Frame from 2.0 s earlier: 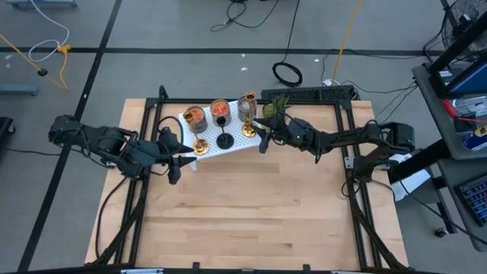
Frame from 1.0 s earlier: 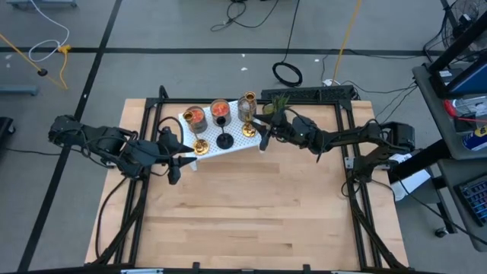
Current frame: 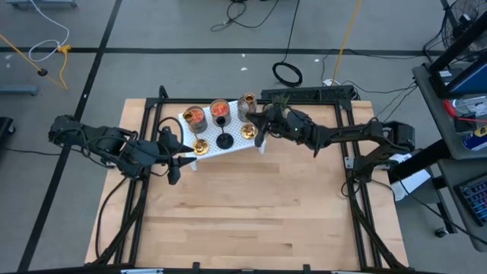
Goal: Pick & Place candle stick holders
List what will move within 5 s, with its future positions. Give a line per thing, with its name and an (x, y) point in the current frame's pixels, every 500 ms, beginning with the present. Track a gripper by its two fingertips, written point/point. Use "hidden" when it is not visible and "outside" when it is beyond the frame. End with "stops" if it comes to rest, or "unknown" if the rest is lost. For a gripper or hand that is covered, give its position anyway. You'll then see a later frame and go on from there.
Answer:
robot's left gripper: (195, 150)/(197, 158) (195, 150)/(197, 158) (195, 151)/(197, 158) (193, 151)/(195, 159) (181, 145)/(182, 153) (187, 154)/(188, 162) (186, 157)/(187, 164) stops
robot's right gripper: (246, 115)/(246, 114) (248, 118)/(248, 117) (247, 121)/(248, 118) (249, 122)/(253, 114) (273, 129)/(277, 120) (289, 148)/(291, 138) (299, 158)/(300, 149) (305, 163)/(305, 154) (306, 171)/(304, 162) stops

